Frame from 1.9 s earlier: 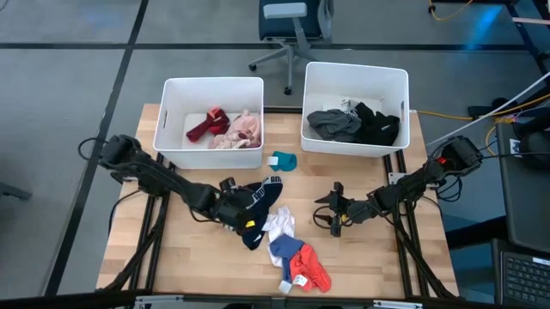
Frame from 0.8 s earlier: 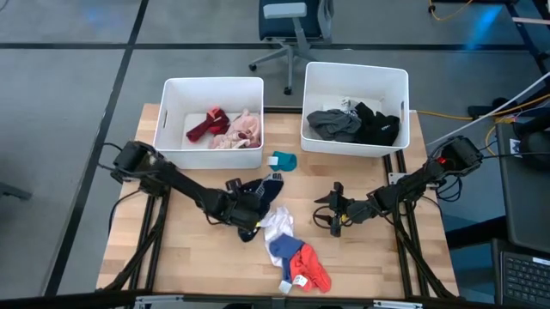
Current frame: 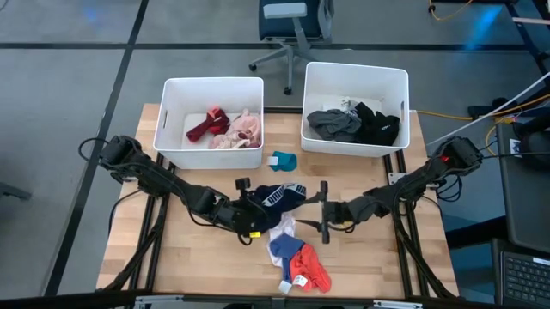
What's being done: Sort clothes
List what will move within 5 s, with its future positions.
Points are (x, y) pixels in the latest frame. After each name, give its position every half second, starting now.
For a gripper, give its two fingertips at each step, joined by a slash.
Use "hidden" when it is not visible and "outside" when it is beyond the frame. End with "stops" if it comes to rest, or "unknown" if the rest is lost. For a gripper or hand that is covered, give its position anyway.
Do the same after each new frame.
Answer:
navy underwear: (275, 202) (274, 203) (270, 208) (269, 208) (276, 191) (300, 138) (319, 101) (324, 101) (325, 108) stops
robot's left gripper: (267, 202)/(267, 203) (268, 202)/(268, 203) (271, 206)/(271, 208) (271, 204)/(272, 209) (256, 198)/(257, 210) (248, 197)/(250, 208) (250, 200)/(252, 211) (252, 201)/(253, 212) (253, 202)/(255, 213) (260, 197)/(261, 208) (264, 201)/(264, 212)
robot's right gripper: (296, 220)/(296, 204) (275, 216)/(276, 197) (267, 211)/(268, 196) (269, 205)/(269, 202) (276, 195)/(276, 192) (308, 136)/(309, 134) (326, 94)/(328, 92) (330, 89)/(334, 86) (339, 96)/(354, 86) (328, 148)/(335, 133) (303, 204)/(304, 185)

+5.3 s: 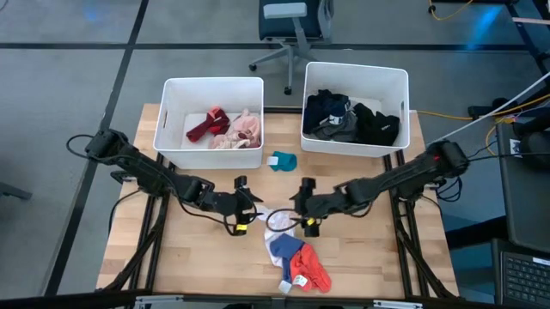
white underwear: (278, 230) (278, 230) (275, 229) (274, 218) (277, 196) (270, 173) (252, 137) (240, 118) (236, 124) stops
blue sock: (286, 246) (286, 246) (286, 244) (288, 234) (286, 219) stops
blue sock with tag: (289, 267) (289, 267) (288, 265) (286, 256) (279, 237) stops
red sock with tag: (301, 270) (301, 270) (301, 270) (297, 264) (290, 250) stops
red sock: (316, 269) (316, 269) (316, 269) (314, 266) (305, 255) stops
robot's left gripper: (264, 202)/(264, 213) (262, 202)/(262, 213) (262, 202)/(262, 213) (262, 202)/(262, 213) (258, 199)/(258, 210) (246, 191)/(248, 202) (242, 187)/(245, 198) stops
robot's right gripper: (291, 218)/(291, 200) (279, 231)/(277, 214) (278, 223)/(277, 214) (282, 212)/(282, 211) (280, 191)/(280, 191) (274, 164)/(274, 164) (258, 116)/(259, 116) (243, 100)/(243, 99) (244, 116)/(247, 110) (251, 143)/(253, 127) (281, 209)/(277, 193)

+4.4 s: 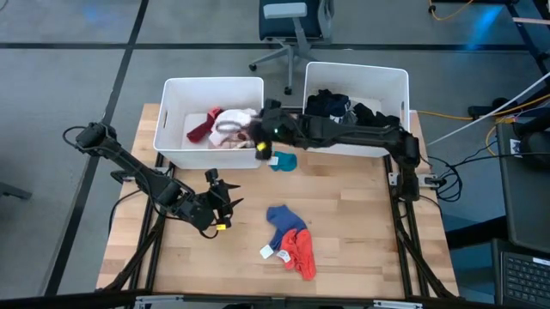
blue sock: (285, 219) (285, 219) (285, 219) (285, 219) (285, 219) (285, 219) (283, 216) (279, 209) (275, 203) (261, 158) (245, 126)
blue sock with tag: (278, 235) (278, 235) (278, 235) (278, 235) (278, 235) (278, 235) (276, 233) (271, 229) (266, 225) stops
red sock with tag: (290, 249) (290, 249) (290, 249) (290, 249) (290, 249) (290, 249) (289, 246) (286, 240) (283, 233) (281, 227) (281, 227)
robot's right gripper: (248, 133)/(251, 117) (275, 196)/(272, 180) (287, 230)/(282, 215) (284, 231)/(280, 218) (283, 227)/(281, 223) (278, 224)/(278, 224) (273, 227)/(273, 215) (273, 214)/(273, 213) (270, 201)/(270, 200) (254, 161)/(254, 161) (238, 108)/(239, 107)

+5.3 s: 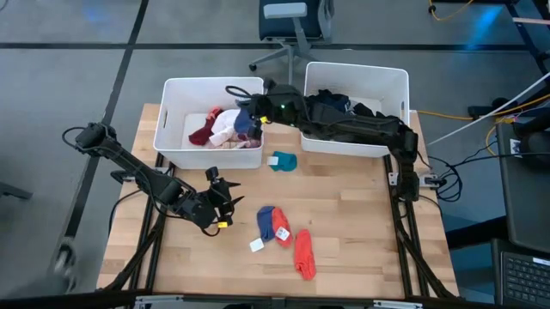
blue sock with tag: (266, 226) (266, 226) (266, 226) (266, 226) (270, 224) (274, 223) (276, 223) (272, 209) (263, 186) (254, 164) (250, 149)
red sock with tag: (281, 227) (281, 227) (281, 227) (282, 226) (288, 225) (293, 222) (293, 220) (290, 219) stops
robot's right gripper: (238, 106)/(239, 104) (243, 127)/(247, 112) (267, 192)/(264, 176) (273, 228)/(268, 213) (271, 229)/(268, 215) (283, 224)/(281, 210) (282, 230)/(279, 218) (279, 222)/(278, 221) (272, 205)/(272, 205) (258, 168)/(258, 166) (256, 112)/(256, 111)

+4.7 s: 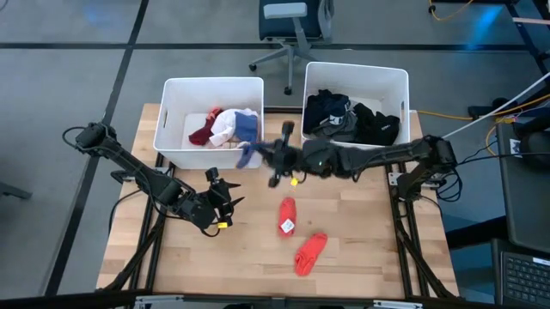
blue sock with tag: (251, 154) (250, 145) (249, 136) (248, 136) (247, 140) stops
red sock with tag: (287, 217) (287, 217) (287, 217) (287, 217) (287, 217) (286, 218) (285, 219) (284, 217) (277, 208) (259, 181) (238, 134)
robot's right gripper: (252, 147)/(253, 145) (254, 108)/(255, 107) (249, 121)/(250, 117) (254, 132)/(259, 117) (285, 191)/(284, 175) (290, 220)/(289, 206) (289, 224)/(287, 211) (288, 216)/(288, 215) (280, 210)/(280, 209) (261, 186)/(261, 185) (242, 133)/(242, 131)

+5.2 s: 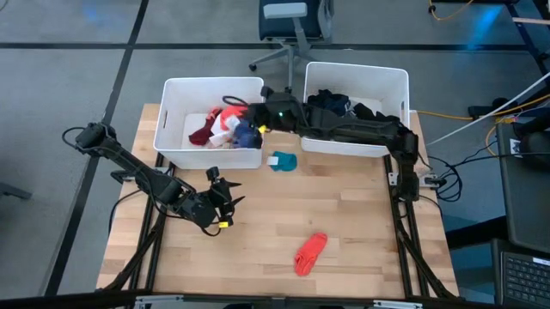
red sock with tag: (232, 118) (233, 118) (242, 129) stops
red sock: (309, 253) (309, 253) (309, 253) (309, 253) (309, 253) (308, 255) (304, 250) (294, 240) (268, 205) (254, 168) (241, 132)
robot's right gripper: (238, 117)/(238, 116) (237, 115)/(238, 111) (248, 126)/(252, 110) (290, 195)/(288, 178) (314, 243)/(312, 228) (314, 249)/(311, 235) (314, 241)/(314, 240) (303, 233)/(302, 232) (275, 198)/(275, 197) (253, 143)/(253, 142) (245, 109)/(246, 107)

